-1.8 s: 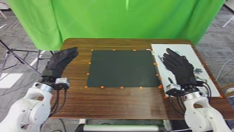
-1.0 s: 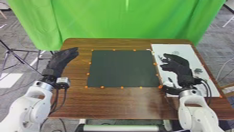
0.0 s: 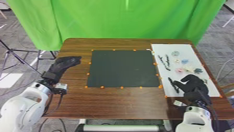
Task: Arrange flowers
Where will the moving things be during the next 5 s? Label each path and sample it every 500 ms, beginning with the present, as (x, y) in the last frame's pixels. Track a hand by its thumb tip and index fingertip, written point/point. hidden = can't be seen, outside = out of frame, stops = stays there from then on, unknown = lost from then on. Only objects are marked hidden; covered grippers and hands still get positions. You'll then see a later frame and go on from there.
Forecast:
left black-gloved robot hand: (80, 62)/(81, 58) (81, 64)/(82, 59) (81, 64)/(82, 59) (80, 65)/(82, 60) (80, 66)/(82, 62) (81, 67)/(83, 63) (73, 62)/(74, 58) (65, 58)/(66, 53) (62, 57)/(63, 53) (65, 62)/(67, 57) (65, 63)/(67, 59)
right black-gloved robot hand: (174, 82)/(181, 80) (173, 87)/(179, 85) (170, 89)/(175, 86) (172, 89)/(176, 87) (175, 90)/(178, 88) (178, 88)/(179, 87) (176, 84)/(178, 83) (175, 79)/(177, 78) (173, 80)/(177, 79) (172, 87)/(177, 86) (172, 89)/(175, 87)

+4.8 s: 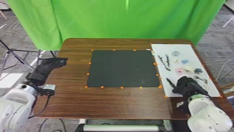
single dark green leafy sprig: (172, 85) (169, 82) (165, 79) (155, 74) (134, 69) (117, 71) (107, 76) (101, 74) stops
left black-gloved robot hand: (66, 63)/(68, 59) (64, 63)/(65, 58) (61, 63)/(63, 58) (55, 64)/(56, 59) (46, 64)/(46, 59) (42, 60)/(42, 53) (40, 57)/(41, 48) (43, 56)/(45, 49) (44, 55)/(46, 48) stops
right black-gloved robot hand: (173, 91)/(176, 88) (170, 87)/(173, 85) (167, 84)/(170, 82) (157, 79)/(159, 78) (136, 74)/(138, 73) (120, 76)/(122, 75) (109, 80)/(111, 79) (103, 79)/(105, 78) stops

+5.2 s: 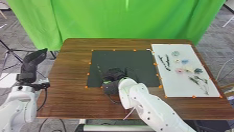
single dark green leafy sprig: (101, 73) (102, 79) stops
light green branching sprig: (199, 83) (199, 83) (199, 83) (199, 83) (199, 83) (199, 83) hidden (199, 84) (197, 81) (188, 74) (163, 76)
left black-gloved robot hand: (46, 56)/(48, 49) (46, 56)/(48, 49) (47, 56)/(48, 49) (47, 56)/(49, 50) (48, 57)/(50, 51) (50, 58)/(52, 52) (54, 59)/(56, 54) (55, 63)/(56, 57) (57, 64)/(58, 58) (58, 64)/(60, 59) (59, 63)/(60, 58)
right black-gloved robot hand: (102, 78)/(105, 77) (101, 80)/(107, 78) (101, 80)/(107, 77) (119, 69)/(126, 66) (136, 59)/(145, 56) (154, 54)/(163, 50) (174, 68)/(185, 63) (191, 81)/(201, 78) (196, 84)/(201, 82) (190, 76)/(194, 75) (164, 77)/(167, 76)

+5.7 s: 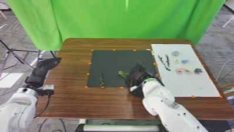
light green branching sprig: (127, 77) (125, 76) (123, 74) (122, 73) (122, 72) (121, 75) (121, 76) stops
left black-gloved robot hand: (59, 63)/(61, 58) (60, 63)/(63, 58) (61, 64)/(64, 59) (62, 64)/(65, 59) (63, 64)/(66, 60) (63, 64)/(66, 59) (64, 64)/(67, 59) (64, 64)/(67, 60) stops
right black-gloved robot hand: (127, 78)/(130, 77) (125, 77)/(128, 76) (124, 76)/(127, 74) (122, 74)/(125, 73) (123, 74)/(126, 72) (122, 72)/(126, 71) (121, 69)/(127, 68) (125, 66)/(131, 65) (127, 74)/(132, 72) (122, 77)/(129, 76) (125, 73)/(132, 71)

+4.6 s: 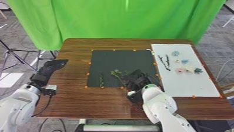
forked dark green leafy sprig: (165, 62) hidden hidden hidden (165, 62) (167, 62) (167, 66) (164, 62) (153, 58) (141, 69) (137, 73)
left black-gloved robot hand: (65, 65)/(68, 60) (66, 65)/(69, 61) (66, 66)/(69, 61) (70, 68)/(74, 64) (68, 67)/(72, 62) (56, 58)/(57, 52) (57, 59)/(58, 54) (57, 59)/(58, 54) (58, 59)/(59, 54) (59, 59)/(60, 54) (61, 60)/(62, 55)
right black-gloved robot hand: (121, 78)/(128, 76) (127, 71)/(134, 68) (137, 60)/(145, 56) (146, 55)/(153, 50) (157, 59)/(163, 54) (161, 68)/(167, 64) (165, 69)/(169, 67) (160, 63)/(163, 62) (151, 61)/(154, 60) (140, 72)/(143, 71) (136, 76)/(140, 73)

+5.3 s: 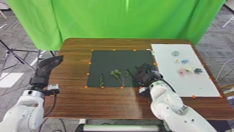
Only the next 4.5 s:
pink flower: (182, 72) (182, 72) (182, 72) hidden hidden hidden (141, 64) (100, 59) (94, 71) (95, 76)
left black-gloved robot hand: (62, 61)/(63, 56) (62, 61)/(63, 57) (62, 62)/(64, 57) (63, 63)/(64, 58) (65, 64)/(66, 60) (65, 65)/(66, 60) (58, 63)/(59, 58) (61, 62)/(61, 57) (65, 61)/(65, 56) (66, 60)/(67, 56)
right black-gloved robot hand: (134, 78)/(138, 75) (148, 68)/(152, 64) (161, 58)/(167, 53) (170, 65)/(176, 60) (177, 76)/(179, 71) (173, 76)/(171, 73) (141, 66)/(139, 63) (100, 61)/(97, 58) (94, 73)/(91, 70) (94, 78)/(90, 74)

